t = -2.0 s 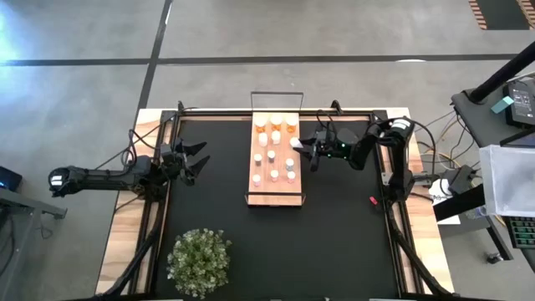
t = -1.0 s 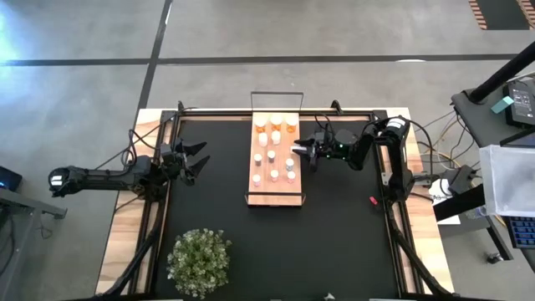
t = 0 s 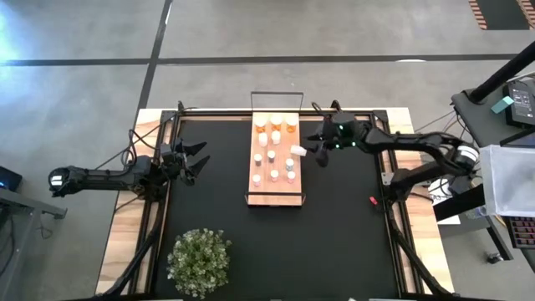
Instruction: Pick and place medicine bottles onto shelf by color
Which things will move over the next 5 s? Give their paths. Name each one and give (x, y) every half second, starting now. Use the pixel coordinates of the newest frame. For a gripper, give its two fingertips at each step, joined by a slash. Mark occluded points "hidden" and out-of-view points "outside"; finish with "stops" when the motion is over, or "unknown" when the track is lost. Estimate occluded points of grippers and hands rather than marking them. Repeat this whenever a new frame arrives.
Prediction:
robot's right gripper: (302, 144)/(304, 136) (300, 148)/(302, 141) (296, 148)/(297, 140) (295, 151)/(296, 138) (295, 154)/(296, 137) (295, 153)/(296, 137) (294, 154)/(294, 139) (293, 157)/(293, 141) (291, 156)/(293, 140) (291, 153)/(293, 141) (292, 150)/(293, 144)

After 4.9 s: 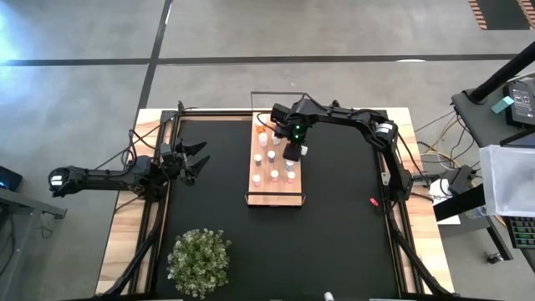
white medicine bottle: (300, 150) (297, 140) (290, 127) (294, 130) (294, 137) (292, 141) (291, 143) stops
robot's right gripper: (292, 151)/(293, 143) (289, 141)/(291, 135) (281, 127)/(283, 121) (289, 130)/(292, 123) (291, 137)/(294, 131) (288, 141)/(290, 135) stops

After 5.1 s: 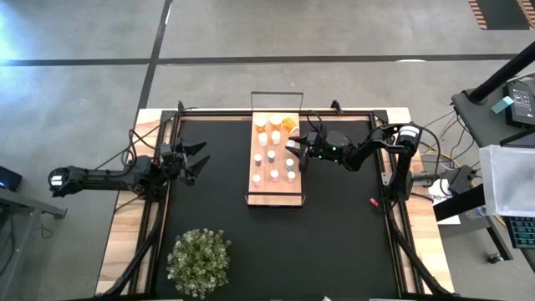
robot's right gripper: (286, 144)/(289, 136) (287, 139)/(290, 131) (302, 120)/(307, 115) (304, 121)/(311, 118) (295, 127)/(308, 121) (290, 130)/(304, 123) (291, 131)/(302, 122) stops

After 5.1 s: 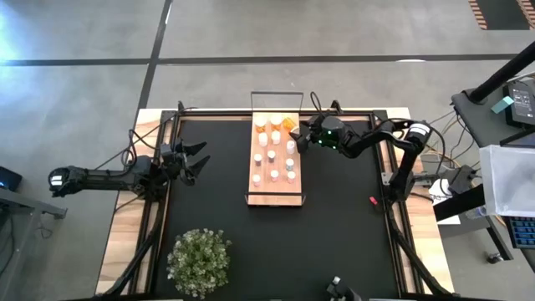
orange pill bottle with white cap: (291, 126) (291, 126) (291, 126) (291, 125) (291, 124) (299, 124) (312, 125) (324, 128) (332, 134) (332, 135) (316, 129)
robot's right gripper: (290, 130)/(300, 119) (288, 131)/(299, 120) (289, 130)/(298, 121) (290, 129)/(297, 122) (290, 129)/(295, 123) (292, 126)/(298, 120) (305, 125)/(312, 120) (320, 133)/(328, 131) (330, 135)/(339, 134) (328, 137)/(338, 136) (311, 130)/(321, 134)

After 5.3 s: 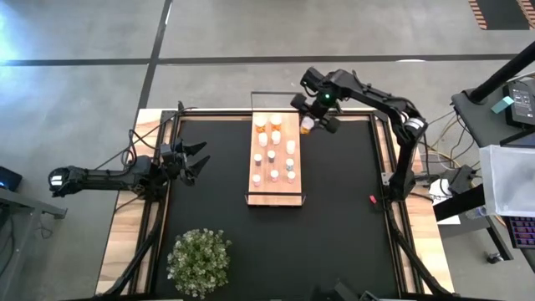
orange pill bottle with white cap: (307, 125) (302, 124) (297, 124) (293, 126) stops
robot's right gripper: (301, 122)/(309, 128) (293, 122)/(300, 129) (292, 119)/(298, 127) (286, 122)/(292, 130) (284, 122)/(290, 131) (284, 123)/(290, 131) (284, 122)/(290, 132) (284, 118)/(291, 131) (289, 114)/(300, 127) (302, 94)/(317, 97) (319, 99)/(327, 97)

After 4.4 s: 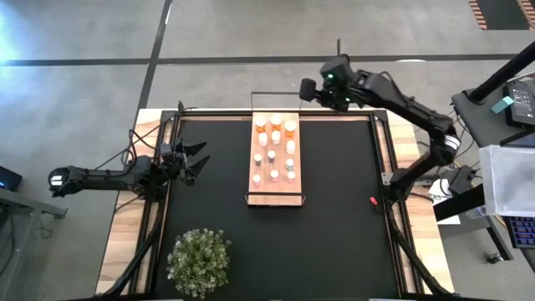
robot's left gripper: (210, 146)/(213, 158) (210, 146)/(213, 158) (210, 146)/(213, 158) (210, 146)/(213, 158) (210, 146)/(213, 158) (210, 146)/(213, 158) (210, 146)/(213, 158) (210, 146)/(213, 158) (210, 146)/(213, 158) (208, 145)/(211, 157) (200, 141)/(202, 153)
robot's right gripper: (300, 94)/(315, 99) (315, 97)/(325, 96) (336, 109)/(341, 102) (348, 123)/(350, 114) (343, 126)/(347, 117) (340, 131)/(347, 118) (344, 131)/(354, 121) (348, 134)/(357, 124) stops

